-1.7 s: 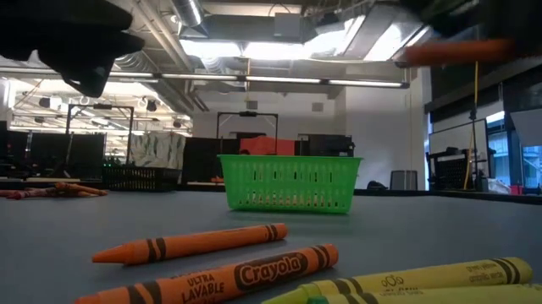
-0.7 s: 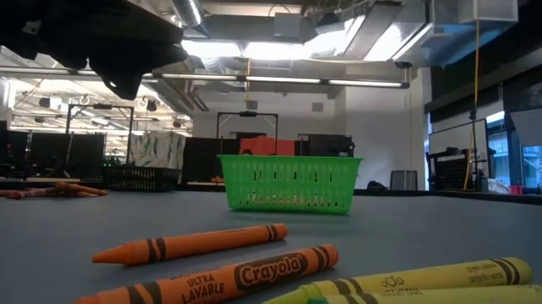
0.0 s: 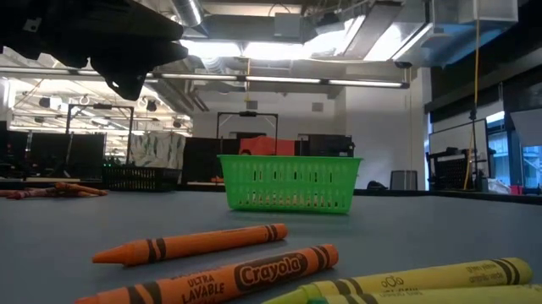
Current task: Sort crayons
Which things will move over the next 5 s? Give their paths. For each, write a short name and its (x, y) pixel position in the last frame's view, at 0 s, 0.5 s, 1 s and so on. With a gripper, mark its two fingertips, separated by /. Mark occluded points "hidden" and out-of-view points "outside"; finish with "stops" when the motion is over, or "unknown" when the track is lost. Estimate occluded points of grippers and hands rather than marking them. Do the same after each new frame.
orange crayon: (192, 244) (192, 244) (192, 244) (192, 244) (192, 244) (193, 242) (196, 237) (351, 76) (534, 41) hidden hidden
robot's left gripper: (189, 50)/(181, 34) (180, 45)/(170, 27) (163, 40)/(152, 24) (160, 37)/(149, 19) (162, 38)/(152, 21) stops
robot's right gripper: outside outside outside/(502, 36) (322, 1)/(293, 41) (258, 187)/(246, 185) (250, 249)/(241, 239) (248, 241)/(246, 239) (374, 88)/(368, 91) outside outside outside

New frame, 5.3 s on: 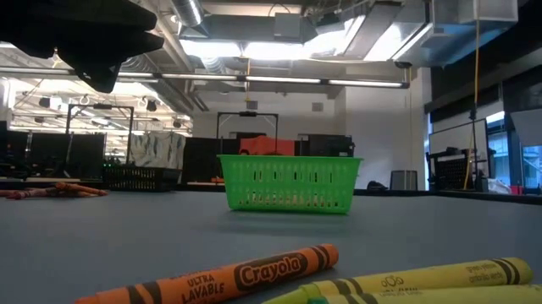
orange Crayola crayon: (205, 284) (205, 284) (205, 284) (205, 284) (205, 284) (201, 283) (184, 275) (221, 231) (446, 105) hidden hidden
robot's right gripper: outside outside outside outside/(389, 37) (346, 75)/(309, 107) (312, 240)/(277, 232) (298, 282)/(287, 274) (316, 250)/(312, 248) (507, 92)/(496, 96) outside outside

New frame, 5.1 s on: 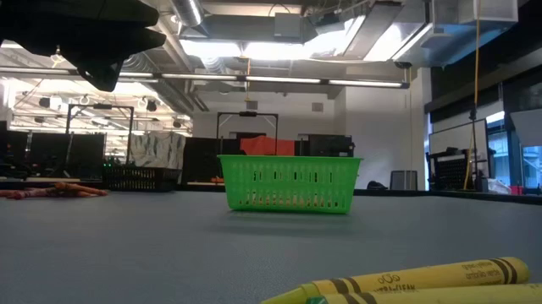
green-yellow crayon: (400, 285) (400, 285) (400, 285) (400, 285) (400, 285) (400, 285) (362, 236) (325, 186) (321, 222) (335, 223) (348, 225)
robot's left gripper: (166, 37)/(156, 19) (166, 37)/(157, 19) (166, 37)/(157, 19) (159, 21)/outside outside (230, 0)/outside (232, 2)/outside (263, 57)/(259, 40) (271, 128)/(271, 115) (253, 131)/(248, 118) (252, 130)/(246, 116)
robot's right gripper: outside outside outside outside/(483, 35) (477, 77)/(405, 110) (523, 271)/(427, 243) (438, 266)/(434, 264) (386, 185)/(385, 184) (365, 159)/(365, 159) (366, 180)/(347, 174) (370, 239)/(357, 233)

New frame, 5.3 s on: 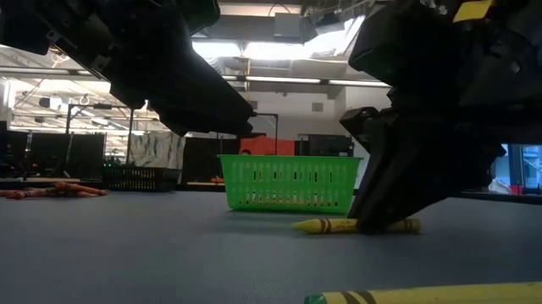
green-yellow crayon: (357, 225) (333, 181) (309, 136) (299, 115) (292, 97) (245, 73) (184, 94) (152, 133) hidden hidden hidden
robot's left gripper: (252, 130)/(247, 116) (250, 124)/(248, 116) (265, 110)/(265, 99) (270, 107)/(270, 100) (272, 97)/(272, 96) (226, 47)/(226, 47) (177, 85)/(177, 85) (143, 129)/(144, 130) (137, 140)/(141, 143) (185, 124)/(191, 123) (194, 93)/(197, 86)
robot's right gripper: (358, 232)/(354, 230) (318, 142)/(317, 142) (294, 117)/(293, 117) (289, 109)/(289, 109) (287, 100)/(286, 101) (484, 32)/(458, 44) (472, 95)/(455, 101) (407, 133)/(400, 134) (397, 136)/(391, 137) (466, 137)/(446, 142) outside/(442, 81)

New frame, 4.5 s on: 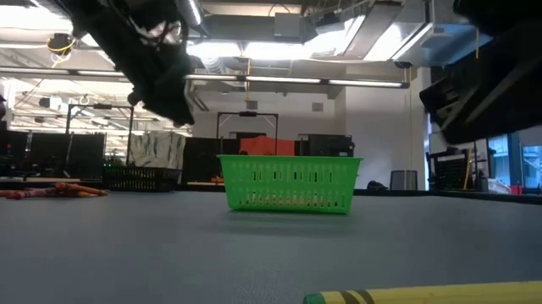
green crayon with yellow wrapper: (432, 299) (432, 299) (411, 278) (391, 257) (366, 209) (325, 85) (293, 93) (285, 77) (280, 71) (267, 71) (215, 84)
robot's left gripper: (185, 124)/(191, 123) (194, 93)/(197, 86) (179, 87)/(177, 71) (179, 90)/(174, 72) (200, 78)/(198, 60) (236, 47)/(232, 36) (259, 76)/(260, 74) (265, 79)/(265, 76) (268, 71)/(268, 70) (257, 64)/(257, 64) (202, 78)/(202, 78)
robot's right gripper: (466, 137)/(446, 142) outside/(442, 81) (532, 245)/(414, 232) outside/(446, 302) (401, 177)/(399, 176) (337, 86)/(336, 85) (309, 102)/(309, 102) (294, 81)/(293, 81) (290, 76)/(290, 75) (332, 55)/(324, 55) (420, 95)/(394, 99)

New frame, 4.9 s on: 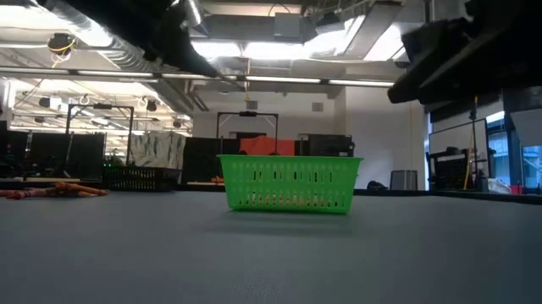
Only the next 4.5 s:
green crayon with yellow wrapper: (223, 79) (182, 107) (147, 132) (135, 142) hidden hidden hidden hidden hidden hidden
robot's left gripper: (213, 74)/(214, 74) (170, 102)/(171, 102) (140, 125)/(141, 125) (129, 136)/(129, 136) (133, 133)/(134, 133) (135, 140)/(141, 142) (158, 126)/(163, 123) (127, 150)/(133, 147) (97, 186)/(105, 188) (92, 190)/(100, 193)
robot's right gripper: (418, 98)/(392, 99) (428, 82)/(404, 96) (438, 104)/(411, 116) (438, 105)/(411, 116) (429, 108)/(405, 117) (429, 108)/(405, 117) (422, 108)/(400, 117) (416, 109)/(396, 116) (418, 114)/(398, 120) (418, 116)/(398, 121)

